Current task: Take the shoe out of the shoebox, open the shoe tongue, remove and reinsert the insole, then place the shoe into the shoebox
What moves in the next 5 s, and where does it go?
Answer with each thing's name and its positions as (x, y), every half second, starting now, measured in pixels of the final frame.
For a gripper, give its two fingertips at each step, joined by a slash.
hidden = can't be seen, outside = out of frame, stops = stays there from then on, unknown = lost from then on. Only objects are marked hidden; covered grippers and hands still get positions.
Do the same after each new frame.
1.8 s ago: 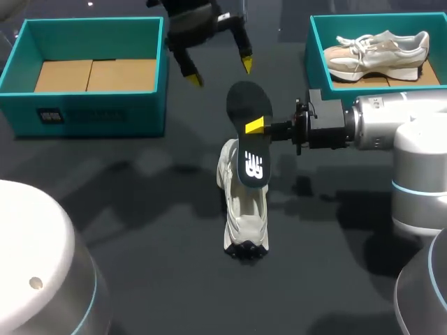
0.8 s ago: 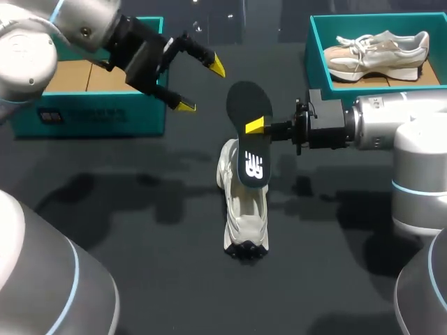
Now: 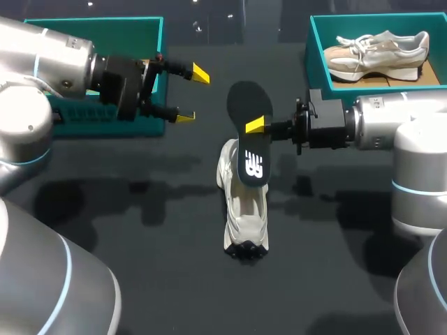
black insole: (251, 132) (242, 133) (235, 138) (230, 141) (227, 141) (225, 142) (209, 148) (199, 152) (198, 165) (195, 165) (198, 172)
robot's left gripper: (208, 82)/(195, 114) (215, 97)/(209, 129) (226, 112)/(225, 133) (232, 120)/(231, 133) (236, 123)/(235, 131) (237, 127)/(237, 129) (219, 132)/(219, 134) (209, 136)/(209, 138) (211, 153)/(211, 155) (207, 154)/(206, 156) (210, 159)/(209, 161)
robot's right gripper: (245, 130)/(245, 131) (236, 130)/(236, 132) (229, 135)/(229, 137) (223, 137)/(223, 139) (220, 137)/(220, 139) (222, 138)/(222, 141) (242, 133)/(246, 151) (261, 132)/(264, 151) (275, 159)/(283, 159) (281, 161)/(289, 157) (284, 176)/(293, 164)

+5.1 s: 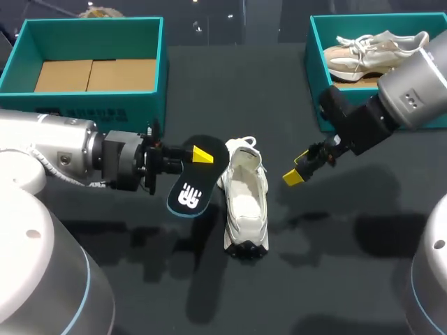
black insole: (199, 174) (211, 195) (217, 204) (223, 208) (224, 206) (229, 197) (231, 200) (232, 203) (233, 205) (239, 202) (248, 199)
robot's left gripper: (212, 163)/(212, 165) (222, 184)/(222, 187) (227, 196)/(226, 199) (232, 200)/(232, 203) (232, 199)/(232, 201) (237, 193)/(236, 195) (240, 197)/(239, 200) (240, 202)/(240, 204) (241, 203)/(240, 205) (249, 203)/(248, 206) (260, 202)/(259, 204)
robot's right gripper: (285, 182)/(296, 167) (298, 204)/(308, 177) (300, 216)/(311, 188) (291, 225)/(303, 199) (288, 223)/(298, 194) (282, 227)/(287, 194) (275, 230)/(279, 198) (271, 232)/(273, 199) stops

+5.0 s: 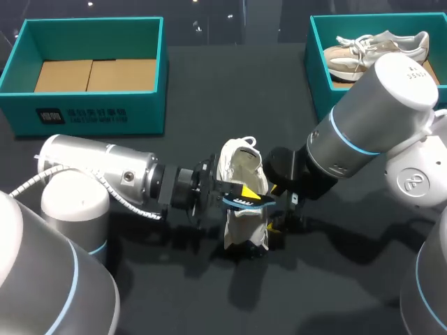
robot's left gripper: (260, 202)/(259, 204) (262, 198)/(262, 200) (255, 205)/(254, 207) (255, 208)/(255, 210) (254, 203)/(254, 205) (254, 200)/(254, 202) (254, 198)/(254, 200) (257, 192)/(256, 202) (258, 195)/(257, 205) (257, 203)/(257, 205) (252, 199)/(252, 201)

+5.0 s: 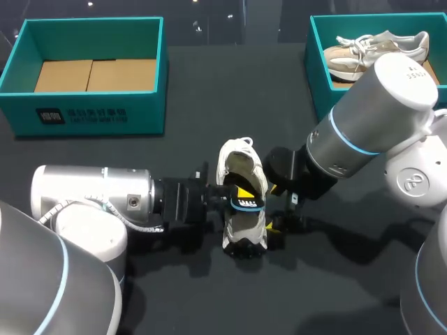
robot's left gripper: (252, 199)/(252, 201) (251, 195)/(251, 198) (256, 190)/(255, 203) (253, 202)/(252, 205) (250, 199)/(250, 201) (253, 194)/(252, 200) (250, 192)/(248, 208) (256, 203)/(255, 205) (253, 200)/(253, 203) (253, 197)/(249, 210) (248, 199)/(243, 214)

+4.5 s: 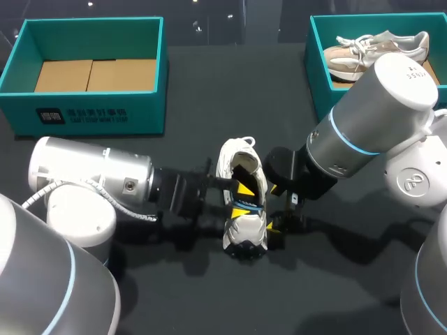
robot's left gripper: (253, 197)/(249, 210) (248, 199)/(243, 214) (236, 200)/(228, 215) (215, 198)/(205, 211) (184, 191)/(184, 192) (183, 189)/(183, 189) (204, 186)/(204, 186) (229, 189)/(229, 189) (233, 203)/(233, 203) (238, 215)/(238, 215) (243, 209)/(243, 209)
robot's right gripper: (270, 230)/(274, 198) (270, 230)/(274, 198) (286, 223)/(291, 192) (315, 218)/(320, 187) (333, 217)/(338, 185) (342, 218)/(347, 186) (366, 217)/(370, 186) (369, 220)/(373, 188) stops

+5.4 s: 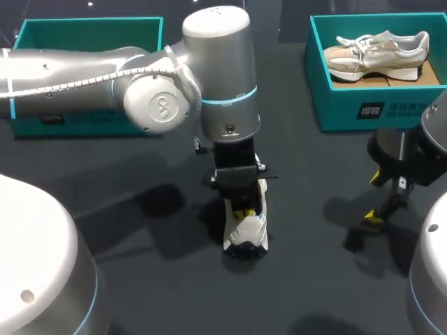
robot's left gripper: (245, 219)/(245, 219) (246, 226)/(246, 226) (242, 227)/(241, 227) (251, 223)/(250, 223) (247, 228)/(246, 228) (245, 233)/(245, 233) (251, 220)/(250, 220) (243, 226)/(243, 226) (250, 215)/(250, 215) (243, 200)/(243, 200) (248, 197)/(244, 197)

